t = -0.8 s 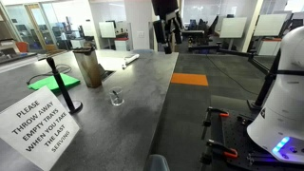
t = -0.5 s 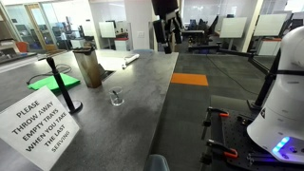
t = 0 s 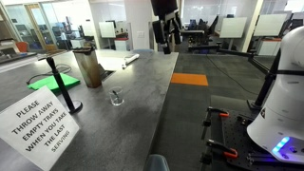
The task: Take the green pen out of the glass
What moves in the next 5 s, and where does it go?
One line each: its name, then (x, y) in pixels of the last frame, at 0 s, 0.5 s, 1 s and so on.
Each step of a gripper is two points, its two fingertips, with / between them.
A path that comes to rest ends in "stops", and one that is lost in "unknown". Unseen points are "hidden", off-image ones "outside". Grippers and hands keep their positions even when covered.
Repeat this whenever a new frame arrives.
gripper: (177, 45)/(167, 54) (149, 59)/(138, 66) (135, 67)/(120, 72) (129, 72)/(114, 75) (123, 79)/(109, 81) (122, 86)/(111, 87) (120, 88)/(112, 89) (121, 91)/(113, 92) stops

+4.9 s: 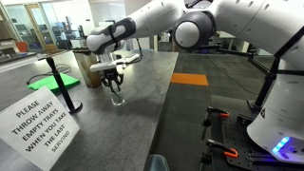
green pen: (117, 95) (118, 95) (117, 95) (112, 88) (110, 79) (121, 71) (127, 78) (142, 93) (142, 100) (140, 102) (140, 104)
gripper: (119, 91)/(113, 92) (120, 94)/(115, 95) (118, 95)/(116, 95) (111, 88)/(109, 88) (109, 78)/(107, 78) (121, 72)/(120, 73) (127, 79)/(125, 80) (144, 93)/(142, 93) (145, 101)/(143, 101) (139, 98)/(135, 99) (141, 93)/(130, 97)

